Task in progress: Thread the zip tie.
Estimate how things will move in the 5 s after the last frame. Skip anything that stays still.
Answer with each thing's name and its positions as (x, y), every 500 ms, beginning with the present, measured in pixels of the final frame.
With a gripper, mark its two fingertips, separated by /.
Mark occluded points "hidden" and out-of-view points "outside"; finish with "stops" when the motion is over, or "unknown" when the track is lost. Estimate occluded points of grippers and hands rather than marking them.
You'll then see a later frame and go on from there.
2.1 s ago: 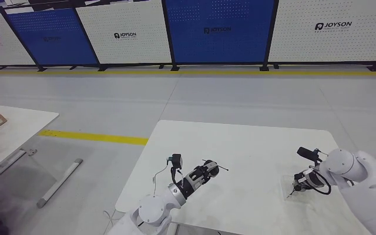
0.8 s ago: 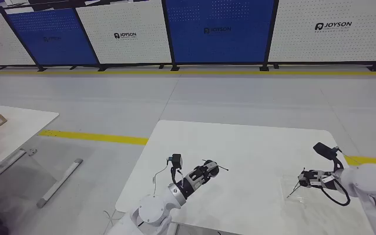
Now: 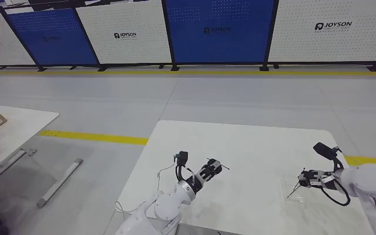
black zip tie: (294, 188) (290, 168) (283, 168) (277, 166) (271, 165) (272, 165) (278, 164) (276, 164) (261, 164) (253, 164) (246, 164)
robot's right gripper: (298, 179)/(298, 179) (286, 166)/(287, 166) (282, 167)/(283, 167) (278, 164)/(278, 164) (269, 163)/(269, 163) (269, 163)/(270, 163) (276, 162)/(276, 162) (276, 162)/(277, 162) (262, 162)/(262, 162) (250, 162)/(250, 162) (246, 161)/(246, 161)

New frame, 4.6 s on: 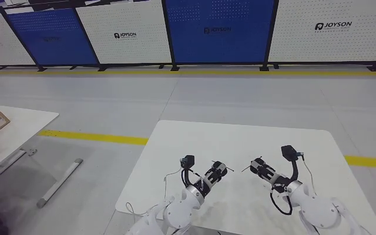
black zip tie: (251, 164) (245, 164) (243, 163) (247, 166) stops
robot's right gripper: (250, 162)/(250, 162) (243, 161)/(244, 161) (242, 160)/(242, 160) (246, 163)/(246, 163) stops

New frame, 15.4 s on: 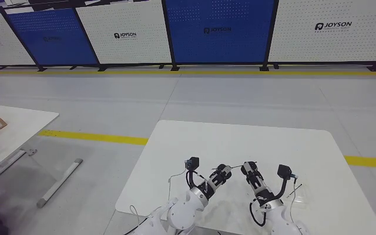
robot's left gripper: (229, 167)/(232, 165) (231, 166)/(232, 166) (234, 169)/(234, 169) (230, 170)/(235, 167) (231, 166)/(231, 166) (232, 167)/(232, 167) (225, 168)/(233, 163) (230, 165)/(230, 165) (230, 166)/(230, 165) (224, 160)/(224, 160) (224, 161)/(224, 161)
robot's right gripper: (243, 163)/(243, 163) (243, 163)/(243, 163) (241, 164)/(241, 164) (242, 164)/(242, 164) (241, 164)/(241, 164) (240, 164)/(240, 164) (242, 164)/(242, 164) (243, 164)/(243, 164) (240, 163)/(241, 164) (243, 166)/(253, 171) (236, 171)/(254, 173)

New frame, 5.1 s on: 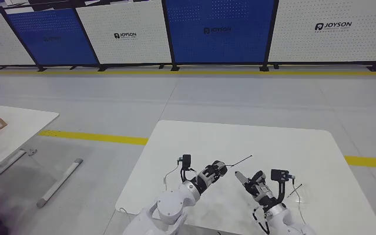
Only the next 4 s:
robot's left gripper: (224, 162)/(225, 162) (227, 164)/(227, 163) (226, 161)/(226, 161) (228, 163)/(228, 163) (230, 165)/(230, 165) (230, 166)/(230, 165) (231, 166)/(231, 165) (231, 164)/(231, 164) (230, 163)/(230, 162)
robot's right gripper: (234, 174)/(254, 174) (231, 178)/(253, 175) (230, 178)/(253, 175) (230, 173)/(240, 172) (229, 172)/(239, 170) (232, 170)/(233, 170) stops

